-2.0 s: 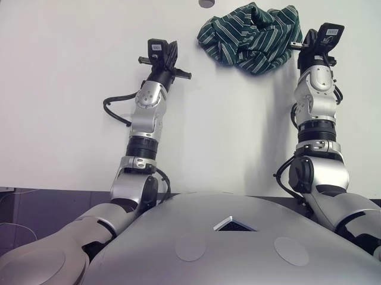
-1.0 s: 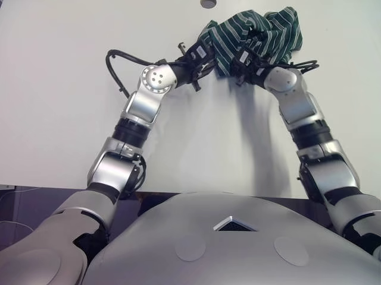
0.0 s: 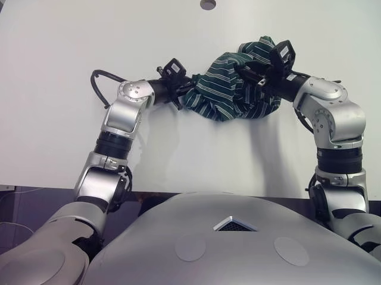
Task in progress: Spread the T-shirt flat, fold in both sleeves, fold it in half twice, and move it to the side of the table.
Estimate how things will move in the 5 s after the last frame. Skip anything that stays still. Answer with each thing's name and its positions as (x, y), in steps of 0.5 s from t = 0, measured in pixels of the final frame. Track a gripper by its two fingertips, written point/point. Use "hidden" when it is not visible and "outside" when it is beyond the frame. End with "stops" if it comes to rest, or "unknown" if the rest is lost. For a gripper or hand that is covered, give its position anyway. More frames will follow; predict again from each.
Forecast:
green striped T-shirt: (237, 83) (224, 58) (205, 39) (197, 32) (204, 34) (208, 24) (213, 15) (196, 15) (200, 71) (202, 116) (203, 116)
left gripper: (193, 80)/(195, 83) (175, 13)/(178, 15) outside outside outside outside outside outside outside (165, 151)/(165, 154) (184, 62)/(185, 66)
right gripper: (236, 70)/(244, 63) (271, 21)/(281, 17) (263, 5)/(273, 3) (243, 6)/(252, 3) (243, 1)/(251, 1) outside outside outside outside (235, 160)/(236, 156) (218, 75)/(219, 72)

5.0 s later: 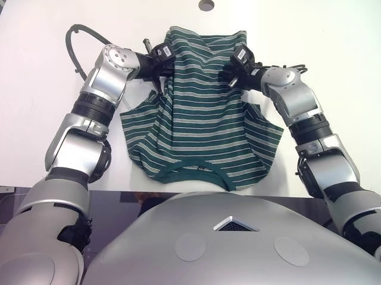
green striped T-shirt: (203, 116) (208, 99) (212, 86) (213, 87) (215, 87) (216, 86) (217, 85) (215, 85) (214, 85) stops
left gripper: (184, 62)/(185, 66) (166, 34)/(167, 37) (148, 31)/(149, 33) (134, 105)/(134, 107) (146, 99)/(147, 102) (166, 107)/(170, 114) (171, 109)/(176, 118) (163, 106)/(166, 114) (152, 107)/(155, 129) (162, 119)/(163, 129) (164, 116)/(164, 120)
right gripper: (218, 75)/(219, 72) (231, 59)/(232, 55) (247, 38)/(249, 33) (269, 3)/(273, 1) (273, 14)/(277, 12) (287, 69)/(295, 66) (282, 116)/(286, 109) (257, 99)/(258, 95) (261, 121)/(265, 102) (256, 136)/(257, 127) (255, 131)/(255, 128)

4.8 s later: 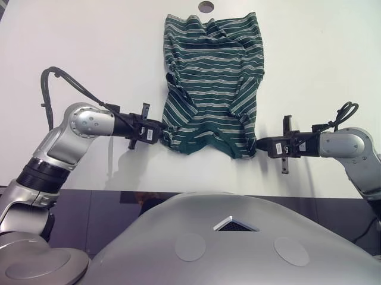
green striped T-shirt: (213, 85) (212, 90) (211, 65) (212, 59) (211, 58) (188, 71) (181, 83) (186, 94) (186, 95) (186, 94) (195, 89)
left gripper: (168, 126)/(168, 129) (157, 102)/(157, 105) (166, 36)/(167, 39) (162, 39)/(164, 43) (202, 50)/(202, 54) (165, 58)/(165, 62) (143, 88)/(145, 100) (165, 113)/(167, 123) (165, 119)/(166, 132) (182, 135)/(181, 147) (172, 102)/(172, 109)
right gripper: (253, 145)/(253, 142) (258, 110)/(258, 107) (252, 50)/(254, 47) (262, 46)/(264, 41) (238, 38)/(240, 34) (215, 93)/(215, 89) (252, 119)/(255, 105) (266, 121)/(268, 106) (244, 119)/(243, 106) (237, 115)/(237, 110) (239, 84)/(240, 79)

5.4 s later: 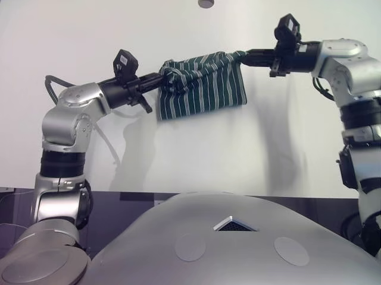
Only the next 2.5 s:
green striped T-shirt: (202, 85) (198, 68) (199, 68) (337, 79) (369, 81) (367, 81)
left gripper: (163, 75)/(164, 79) (152, 50)/(157, 51) (129, 37)/(134, 37) (126, 50)/(131, 48) (135, 39)/(140, 38) (145, 24)/(149, 23)
right gripper: (240, 60)/(242, 54) (234, 36)/(239, 31) (207, 58)/(210, 54) (338, 81)/(342, 78) (338, 53)/(342, 52) (303, 23)/(307, 23)

